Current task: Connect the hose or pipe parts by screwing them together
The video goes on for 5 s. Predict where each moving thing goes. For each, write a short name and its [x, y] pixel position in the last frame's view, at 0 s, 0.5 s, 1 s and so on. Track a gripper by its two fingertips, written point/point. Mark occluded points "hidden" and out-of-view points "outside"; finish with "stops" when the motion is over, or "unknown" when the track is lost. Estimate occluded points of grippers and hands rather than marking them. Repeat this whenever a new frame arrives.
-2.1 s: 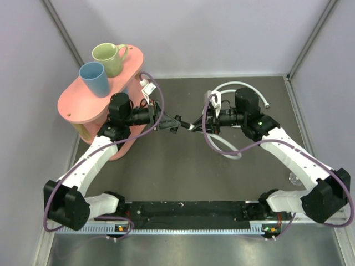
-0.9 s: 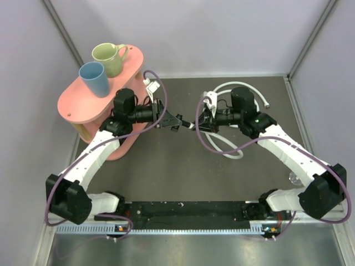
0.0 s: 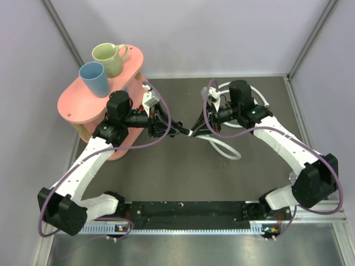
black T-shaped valve fitting: [180, 130] [181, 133] [181, 134] [181, 134] [182, 131] [189, 133] [188, 134] [187, 132] [191, 131] [190, 132] [188, 134]
robot's left gripper: [181, 128]/[181, 132] [183, 131]/[182, 136] [184, 132]/[183, 137] [183, 134]/[182, 139] [185, 128]/[184, 133] [192, 131]/[191, 135] [190, 134]/[190, 138] [188, 130]/[189, 134] [191, 130]/[192, 133] [191, 132]/[192, 134] [189, 134]/[190, 137]
robot's right gripper: [189, 134]/[189, 132] [191, 136]/[190, 135] [191, 138]/[191, 137] [191, 139]/[190, 138] [193, 135]/[192, 135] [193, 135]/[191, 132] [200, 119]/[202, 110] [207, 143]/[213, 120] [203, 141]/[208, 125] [202, 137]/[206, 127] [199, 136]/[200, 133]

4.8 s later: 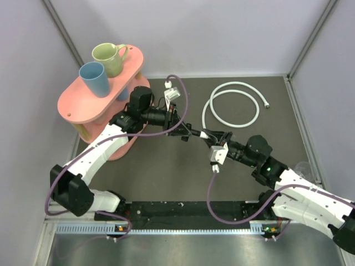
robot's left gripper: [191, 132]/[192, 134] [188, 134]/[188, 138] [187, 133]/[187, 139] [190, 139]/[190, 144] [191, 127]/[193, 128] [195, 129]/[196, 127] [193, 127]/[194, 126] [188, 131]/[189, 135] [192, 135]/[192, 140] [189, 124]/[191, 126] [189, 130]/[191, 128]
robot's right gripper: [202, 133]/[203, 131] [198, 138]/[199, 134] [197, 140]/[196, 137] [203, 135]/[209, 115] [206, 141]/[211, 121] [205, 132]/[209, 120] [201, 127]/[202, 123] [196, 135]/[196, 131] [196, 139]/[196, 123] [207, 140]/[212, 121] [199, 131]/[205, 118]

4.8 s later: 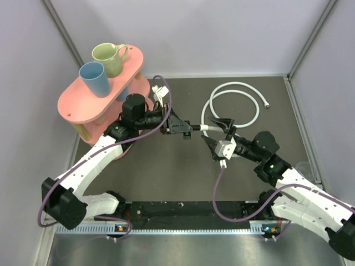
black T-shaped valve fitting: [190, 129] [188, 128] [187, 128] [185, 131] [189, 128] [191, 125] [192, 124] [189, 123] [188, 128] [188, 132] [181, 122]
robot's left gripper: [190, 129]/[191, 128] [190, 130]/[191, 127] [186, 124]/[187, 127] [187, 130]/[187, 135] [189, 127]/[190, 131] [191, 124]/[192, 124] [192, 126]/[193, 123] [191, 121]/[192, 122] [188, 127]/[189, 132] [188, 132]/[190, 135] [181, 120]/[183, 119]
robot's right gripper: [202, 135]/[208, 118] [198, 125]/[200, 122] [194, 124]/[195, 120] [194, 136]/[194, 132] [199, 136]/[204, 116] [206, 136]/[215, 116] [200, 126]/[202, 121] [199, 121]/[200, 119] [196, 130]/[196, 127] [204, 137]/[208, 118] [204, 132]/[212, 116]

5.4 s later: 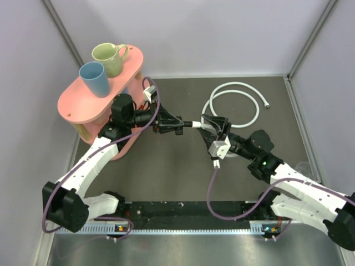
black T-shaped valve fitting: [183, 125] [182, 125] [183, 126] [187, 132] [188, 128] [189, 127] [189, 127] [187, 126] [188, 131] [190, 136] [186, 123]
robot's left gripper: [182, 125]/[183, 123] [182, 124]/[183, 122] [185, 125]/[186, 128] [187, 128]/[187, 134] [187, 125]/[190, 128] [189, 129]/[190, 127] [190, 127]/[190, 124] [189, 125]/[190, 125] [189, 130]/[190, 135] [190, 133]/[191, 139] [186, 123]/[188, 125]
robot's right gripper: [197, 126]/[202, 115] [194, 122]/[195, 120] [195, 125]/[195, 121] [198, 131]/[198, 128] [209, 136]/[214, 116] [200, 129]/[207, 114] [199, 124]/[201, 117] [197, 121]/[198, 116] [197, 133]/[197, 128] [198, 138]/[199, 124] [204, 137]/[210, 117]

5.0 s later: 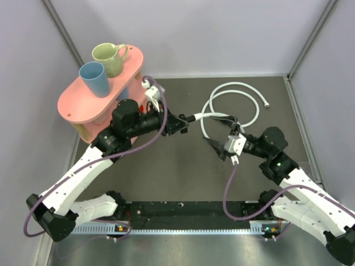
black T-shaped valve fitting: [186, 122] [185, 126] [186, 127] [184, 130] [183, 133] [181, 131] [180, 125] [185, 124] [184, 123] [184, 126] [186, 131]
robot's left gripper: [185, 121]/[188, 123] [185, 127]/[186, 125] [186, 128]/[187, 125] [184, 125]/[186, 127] [185, 130]/[186, 135] [186, 135]/[187, 141] [180, 122]/[182, 123] [187, 123]/[188, 121] [187, 121]/[187, 119] [186, 123]/[187, 127] [188, 132]/[188, 138]
robot's right gripper: [203, 136]/[210, 117] [195, 131]/[199, 116] [192, 121]/[193, 119] [190, 123]/[190, 119] [188, 136]/[188, 132] [193, 141]/[193, 122] [200, 137]/[207, 117] [195, 128]/[199, 116] [195, 121]/[196, 118] [193, 126]/[194, 123] [193, 137]/[193, 133]

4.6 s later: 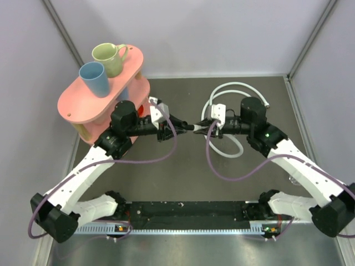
black T-shaped valve fitting: [184, 127] [187, 133] [187, 124] [190, 128] [187, 127] [185, 135] [184, 135] [186, 132] [188, 133] [186, 132] [184, 132]
robot's left gripper: [187, 126]/[188, 131] [189, 131]/[189, 136] [189, 122]/[191, 123] [191, 127]/[193, 125] [188, 122]/[190, 124] [186, 132]/[186, 138] [185, 132]/[187, 137] [184, 127]/[186, 127] [190, 131]/[191, 129] [186, 132]/[188, 130] [183, 131]/[185, 129]
robot's right gripper: [193, 129]/[194, 126] [194, 137]/[194, 127] [201, 135]/[208, 116] [194, 125]/[196, 119] [189, 121]/[190, 117] [186, 139]/[186, 134] [193, 142]/[194, 120] [196, 139]/[202, 118] [189, 126]/[191, 121] [189, 128]/[191, 121] [192, 127]/[194, 123]

